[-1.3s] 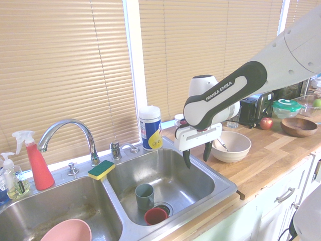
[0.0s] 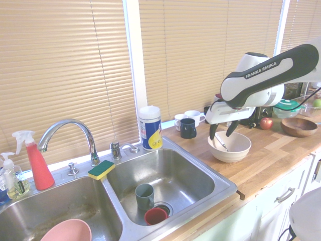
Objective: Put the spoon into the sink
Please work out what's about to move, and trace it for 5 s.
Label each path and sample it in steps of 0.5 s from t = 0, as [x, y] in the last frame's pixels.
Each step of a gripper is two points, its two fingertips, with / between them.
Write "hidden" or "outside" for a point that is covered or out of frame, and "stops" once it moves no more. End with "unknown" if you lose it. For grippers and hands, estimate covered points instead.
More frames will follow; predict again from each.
metal spoon: [224, 147] [224, 147] [224, 147] [224, 147] [224, 147] [226, 147] [231, 144] [227, 140] [212, 138] [194, 147] [174, 174]
white gripper with black fingers: [212, 140]/[228, 137] [214, 142]/[228, 137] [216, 144]/[228, 138] [214, 148]/[224, 142] [216, 147]/[223, 142] [217, 145]/[220, 143] [221, 141]/[224, 139] [216, 137]/[219, 135] [201, 134]/[203, 132] [182, 142]/[185, 140] [162, 170]/[165, 167]

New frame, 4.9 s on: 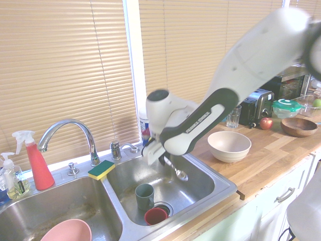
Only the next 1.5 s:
metal spoon: [176, 170] [170, 185] [171, 192] [172, 197]
white gripper with black fingers: [164, 165]/[166, 163] [159, 182]/[162, 180] [161, 190]/[164, 187] [163, 195]/[166, 192]

